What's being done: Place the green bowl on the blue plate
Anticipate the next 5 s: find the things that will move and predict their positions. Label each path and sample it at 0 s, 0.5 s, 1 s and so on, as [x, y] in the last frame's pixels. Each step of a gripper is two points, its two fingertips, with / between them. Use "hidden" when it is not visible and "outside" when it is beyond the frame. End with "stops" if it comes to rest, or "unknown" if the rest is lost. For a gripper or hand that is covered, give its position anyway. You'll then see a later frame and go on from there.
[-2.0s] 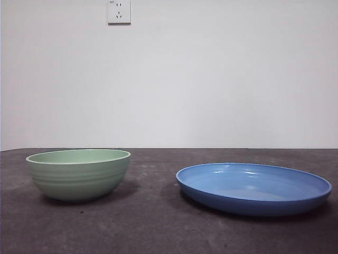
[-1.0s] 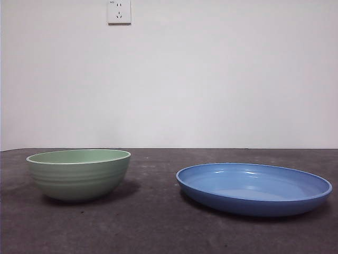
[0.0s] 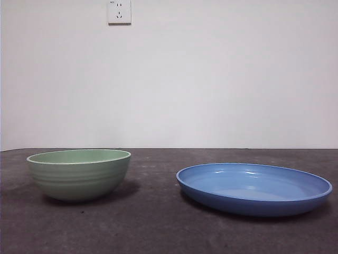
green bowl: [79, 175] [79, 175] [79, 175] [79, 175] [79, 175] [76, 173] [87, 159] [131, 127] [222, 135] [248, 160] [251, 172]
left gripper: outside outside [0, 69]/[7, 33] [1, 109]/[54, 77] [7, 180]/[64, 155] [21, 186]/[58, 173] [47, 165]/[55, 162] [93, 128]/[99, 125] [180, 137]/[186, 135] [204, 158]/[209, 156] [189, 146]/[225, 135]

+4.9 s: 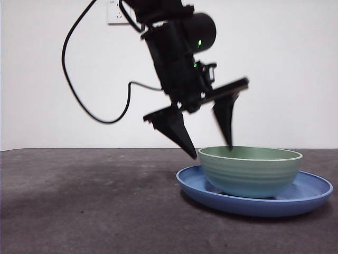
green bowl: [251, 172] [251, 172] [251, 172] [251, 172] [251, 172] [248, 171] [212, 130] [157, 159] [145, 170] stops
blue plate: [255, 190] [255, 190] [255, 190] [255, 190] [255, 190] [253, 189] [217, 146] [161, 176] [147, 187] stops
left gripper: [195, 159]/[231, 150] [141, 50]/[185, 27] [42, 29]/[84, 0] outside outside outside outside outside outside outside outside
right gripper: outside [323, 2]/[337, 19] [314, 40]/[337, 56] [307, 105]/[337, 120] [298, 170]/[334, 186] [302, 189]/[312, 191] [264, 139]/[270, 141] [214, 167]/[221, 169] [206, 171]/[224, 177] [236, 100]/[280, 111] [278, 4]/[324, 27]

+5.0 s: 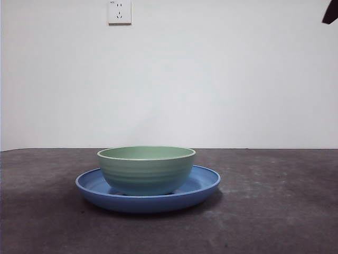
right gripper: [280, 0]/[325, 23] outside [296, 0]/[334, 10] [296, 0]/[334, 10] [296, 0]/[334, 10] [296, 0]/[334, 10] [296, 0]/[334, 10] [296, 0]/[334, 10] [296, 0]/[334, 10] [296, 0]/[334, 10] outside

